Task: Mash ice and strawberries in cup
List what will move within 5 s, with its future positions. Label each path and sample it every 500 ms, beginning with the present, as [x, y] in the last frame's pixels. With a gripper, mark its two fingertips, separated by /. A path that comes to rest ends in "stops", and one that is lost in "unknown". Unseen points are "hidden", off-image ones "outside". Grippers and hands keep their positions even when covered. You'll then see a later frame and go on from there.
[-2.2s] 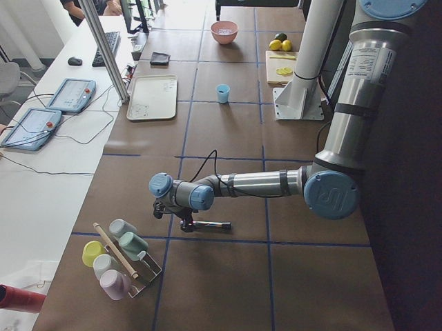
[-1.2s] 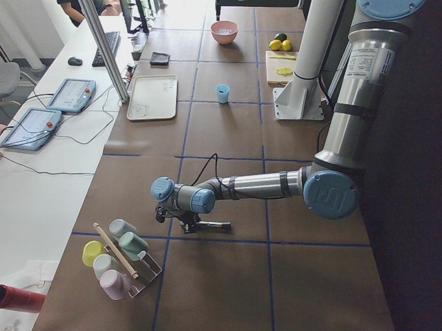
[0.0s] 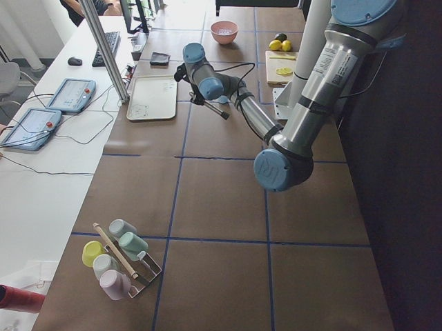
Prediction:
metal muddler with black tip: [209, 106] [212, 77] [213, 65] [214, 63] [218, 66] [222, 70] [222, 73] [222, 75] [219, 76] [208, 78] [197, 80]
robot's left gripper: [201, 110]/[204, 105] [205, 72]/[209, 69] [204, 53]/[208, 51] [207, 56]/[211, 53] [213, 63]/[217, 60] [217, 66]/[221, 63] [217, 69]/[221, 67] [218, 71]/[221, 69] [218, 64]/[221, 62] [208, 55]/[212, 53] [193, 69]/[197, 66]
robot's right gripper: [217, 18]/[217, 13] [220, 8]/[220, 4] stops

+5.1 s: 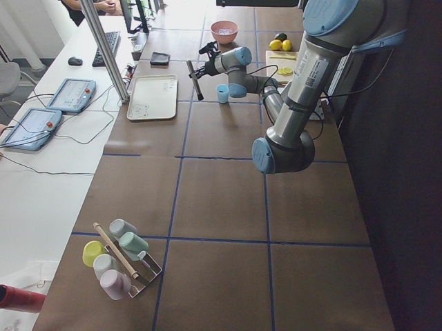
metal muddler with black tip: [195, 80] [195, 122] [195, 163] [204, 181] [212, 199] [220, 217] [220, 220] [220, 222] stops
robot's left gripper: [190, 75]/[193, 73] [173, 115]/[176, 112] [187, 164]/[189, 160] [206, 198]/[207, 194] [212, 216]/[213, 211] [214, 222]/[214, 217] [214, 224]/[214, 219] [213, 224]/[214, 219] [213, 226]/[214, 216] [207, 219]/[209, 205] [192, 204]/[196, 185]

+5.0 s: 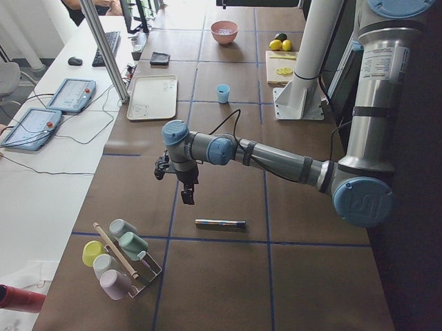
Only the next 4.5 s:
robot's left gripper: [192, 204]/[196, 185] [192, 222]/[198, 198] [201, 236]/[205, 211] [204, 238]/[207, 212] [204, 237]/[206, 212] [203, 238]/[206, 212] [201, 239]/[204, 213] stops
robot's right gripper: [224, 10]/[223, 5] [226, 5]/[224, 0] stops

